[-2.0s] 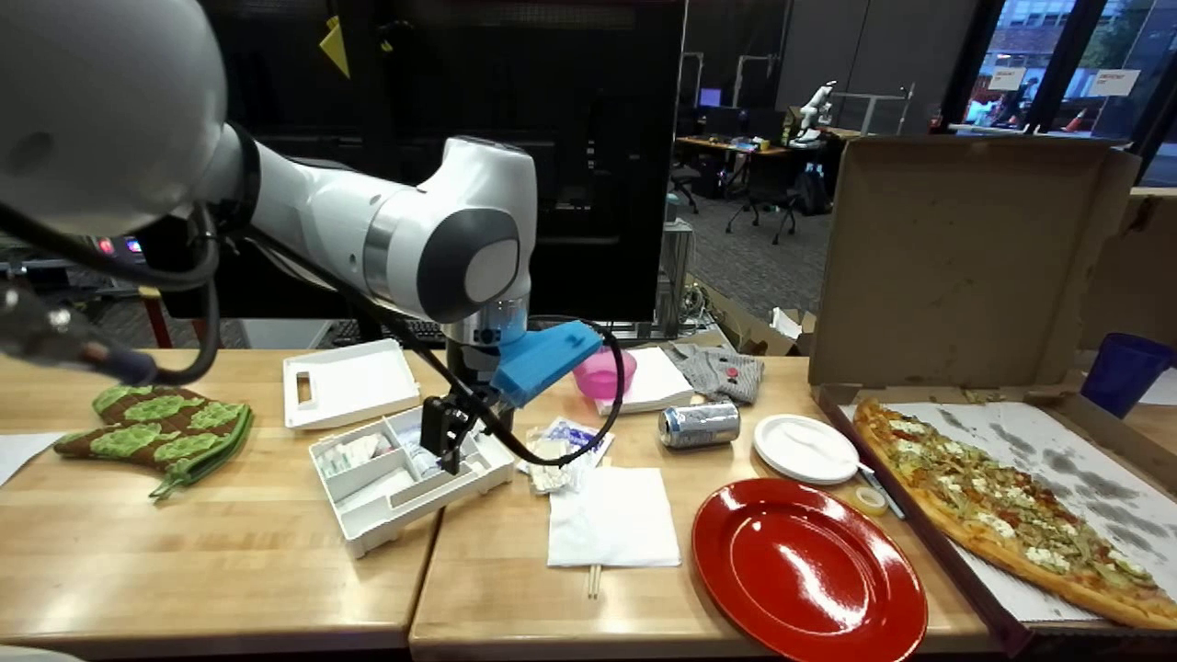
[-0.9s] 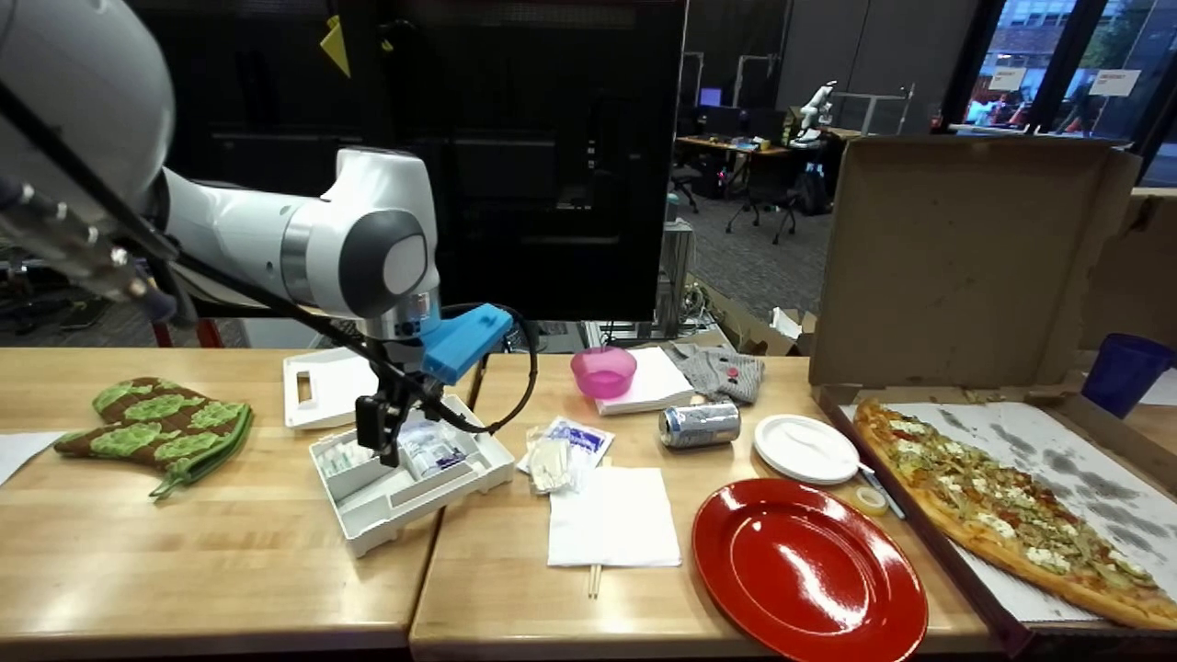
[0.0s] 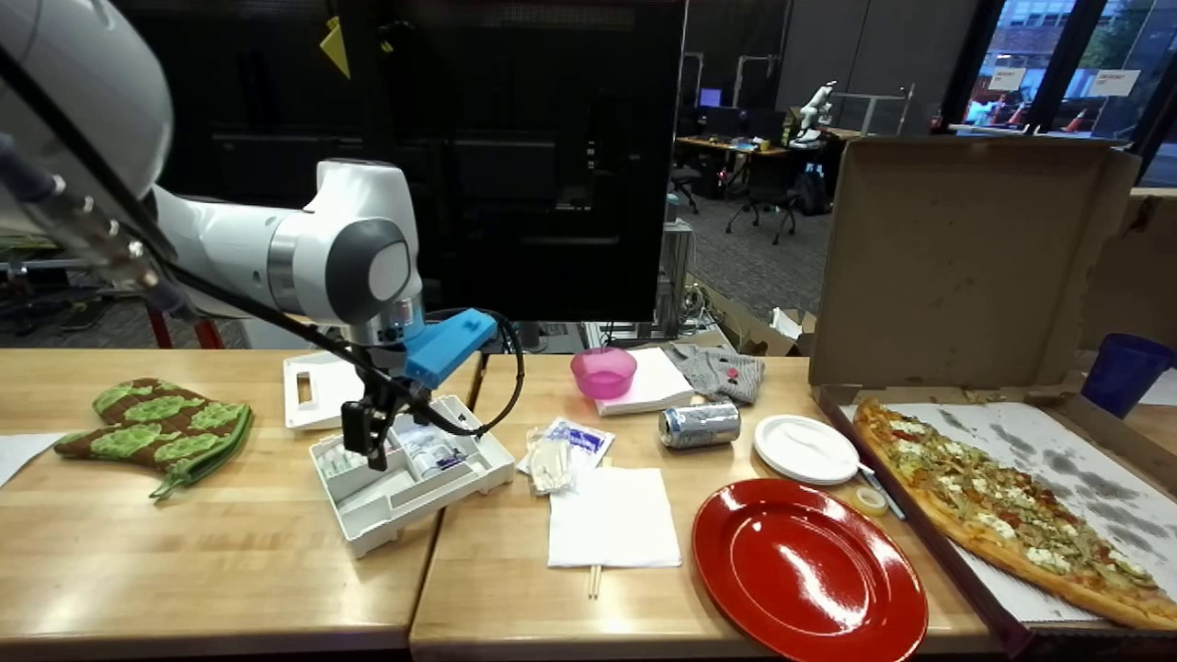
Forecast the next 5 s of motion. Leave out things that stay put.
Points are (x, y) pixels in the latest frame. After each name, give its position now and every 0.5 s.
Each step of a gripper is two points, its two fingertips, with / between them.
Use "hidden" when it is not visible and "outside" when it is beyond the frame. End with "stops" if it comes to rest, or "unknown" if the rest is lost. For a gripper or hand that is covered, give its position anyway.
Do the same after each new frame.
gripper: (421, 426)/(382, 468) (424, 417)/(393, 461) (398, 416)/(376, 460) (371, 413)/(358, 455) (367, 411)/(352, 453) (356, 408)/(324, 452) (359, 412)/(314, 452) (364, 404)/(316, 445) (370, 413)/(322, 456) (379, 404)/(327, 442) (385, 407)/(329, 438)

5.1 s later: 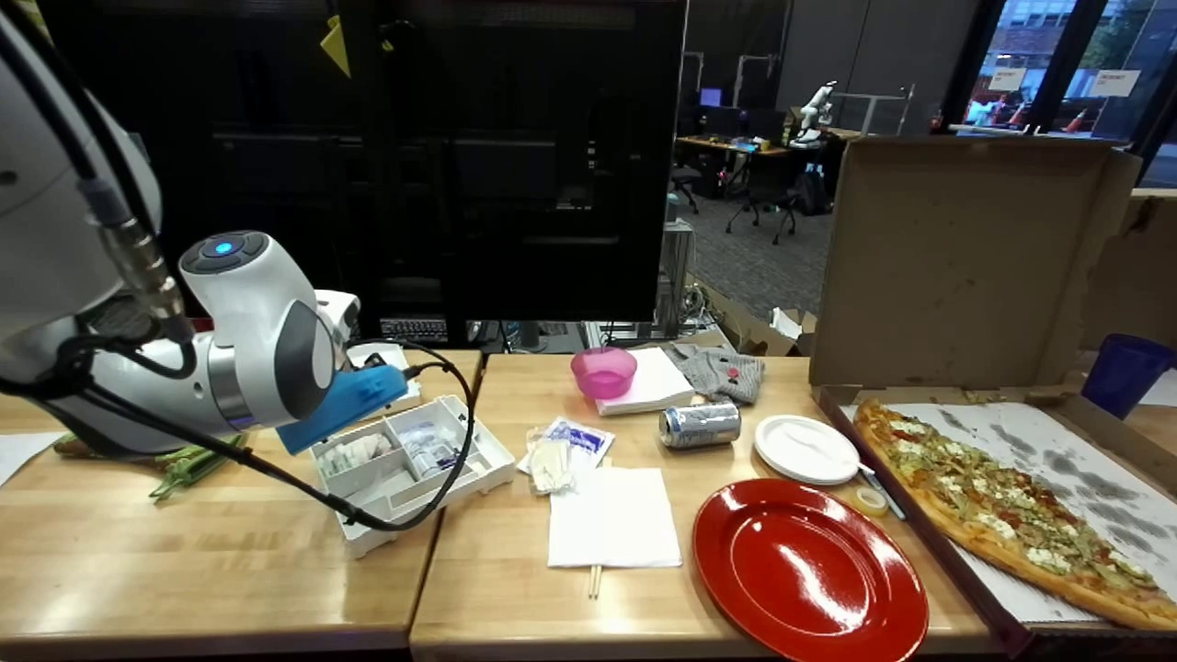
small white and blue packet: (359, 451) (359, 451) (359, 451) (359, 451) (359, 451) (359, 451) (358, 450) (356, 449) (349, 450) (339, 451) (331, 452)
gripper: (384, 405)/(327, 436) (372, 402)/(314, 430) (368, 400)/(311, 431) (380, 428)/(321, 455) (385, 435)/(324, 457) (393, 437)/(330, 453) (393, 447)/(330, 459) (393, 447)/(329, 459) (387, 447)/(323, 460) (377, 447)/(313, 462) (368, 448)/(304, 466)

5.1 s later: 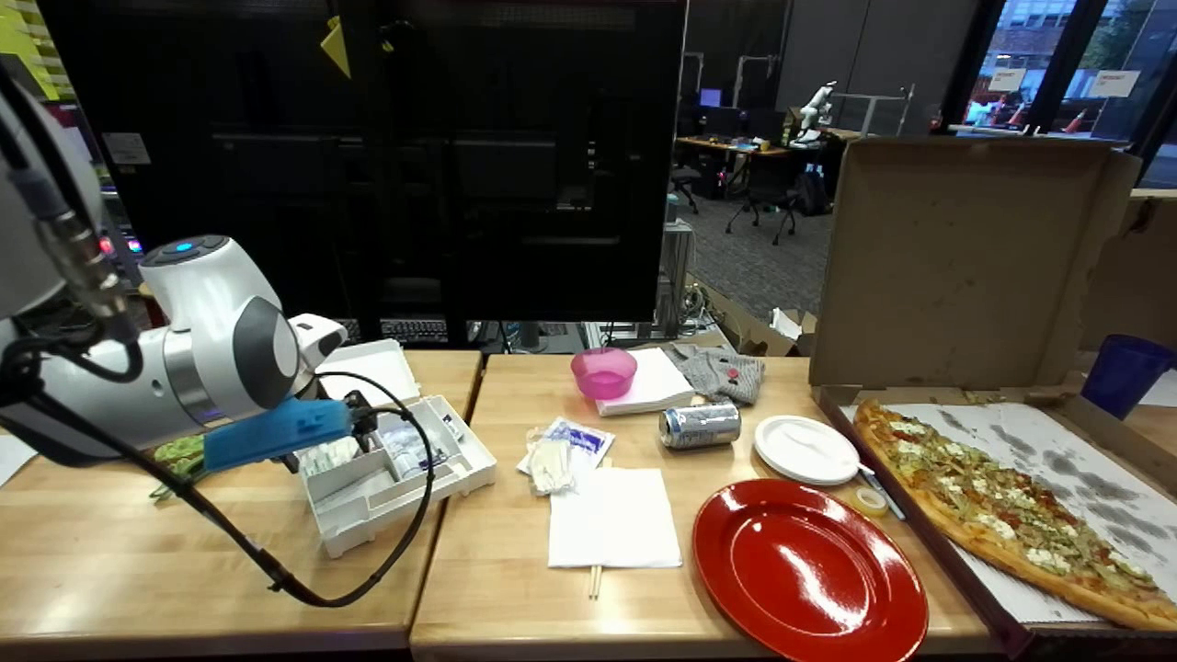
white compartment tray: (392, 471) (392, 471) (394, 471) (394, 471) (394, 471) (394, 471) (396, 469) (414, 466) (418, 479) stops
small white and blue packet: (329, 452) (330, 452) (333, 452) (332, 452) (332, 452) (331, 452) (334, 451) (361, 444) (379, 446) stops
gripper: (365, 448)/(301, 467) (362, 449)/(297, 468) (369, 449)/(304, 467) (364, 449)/(300, 467) (356, 448)/(292, 467) (364, 450)/(300, 468) (365, 449)/(302, 467) (357, 455)/(325, 464) (345, 458)/(341, 459) (355, 453)/(331, 460) (367, 442)/(311, 457)

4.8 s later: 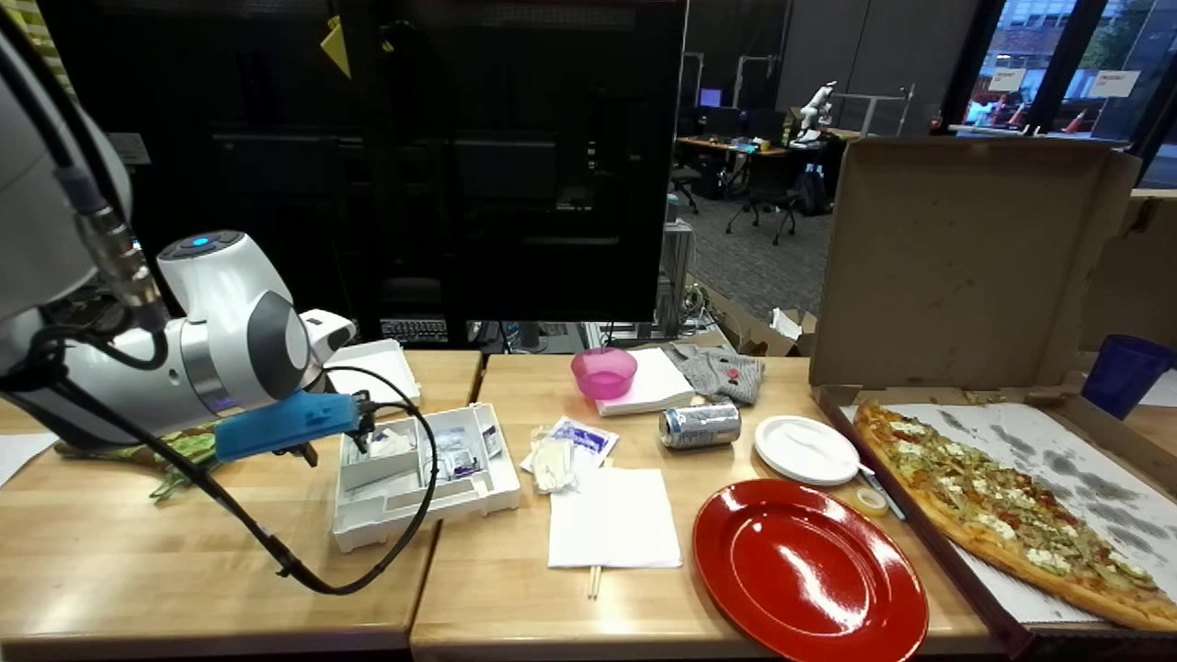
gripper: (363, 449)/(319, 460) (373, 431)/(310, 447) (393, 421)/(331, 433) (410, 425)/(348, 435) (410, 439)/(348, 448) (410, 446)/(347, 455) (410, 445)/(348, 454) (412, 443)/(350, 452) (414, 445)/(353, 453) (408, 445)/(369, 451) (391, 445)/(385, 446)

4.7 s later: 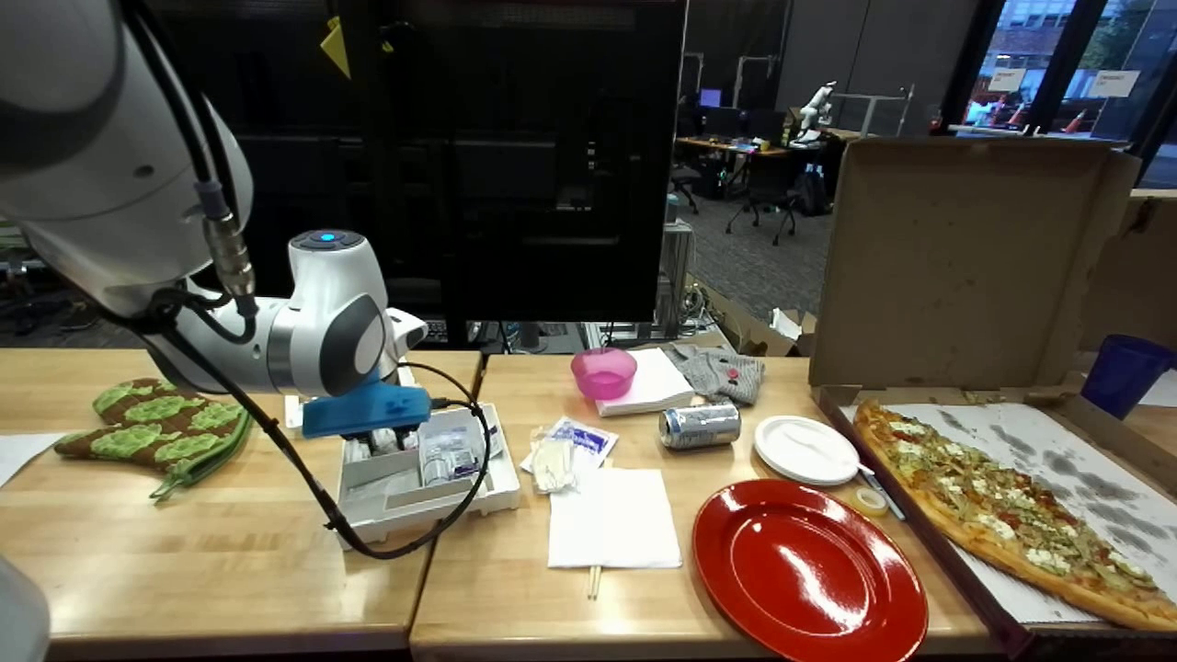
small white and blue packet: (383, 443) (383, 439) (372, 436) (359, 434) (359, 426) (384, 403) (422, 384) hidden hidden hidden hidden
gripper: (401, 446)/(377, 450) (388, 444)/(386, 444) (379, 438)/(377, 438) (366, 429)/(364, 430) (366, 408)/(364, 409) (385, 373)/(382, 374) (435, 361)/(433, 361) (501, 364)/(499, 364) (546, 388)/(544, 388) (559, 412)/(557, 411) (571, 413)/(569, 413)

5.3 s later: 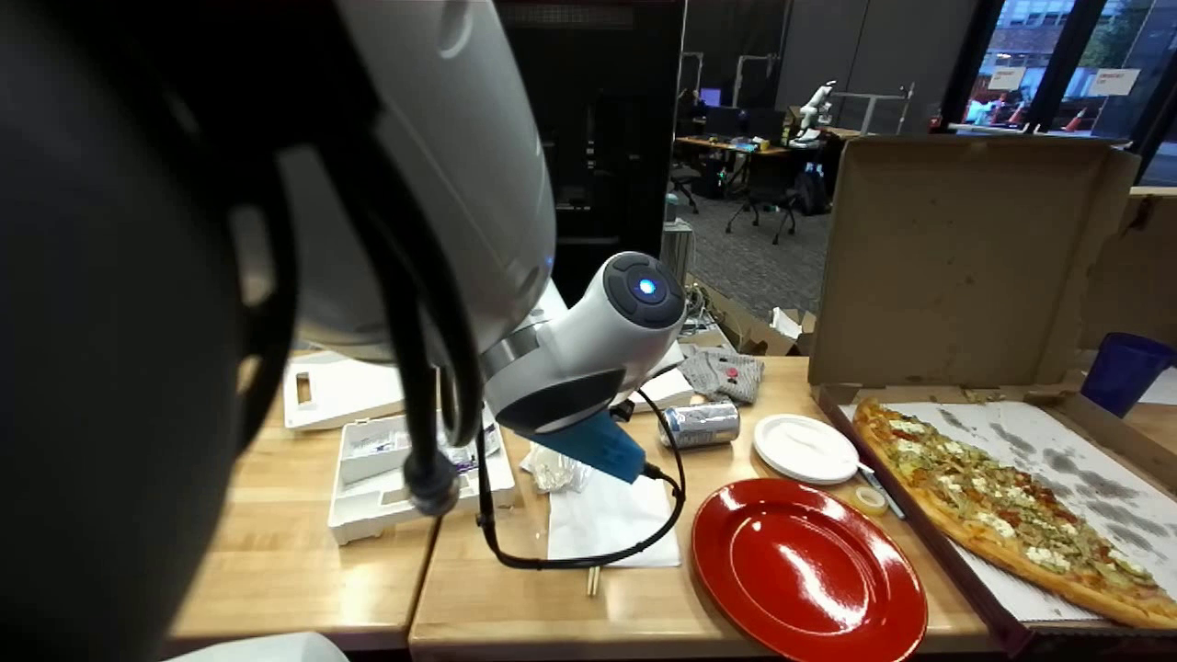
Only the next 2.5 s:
gripper: (576, 413)/(574, 413) (594, 422)/(569, 410) (596, 436)/(543, 414) (564, 461)/(506, 444) (560, 426)/(501, 418) (523, 444)/(463, 447)

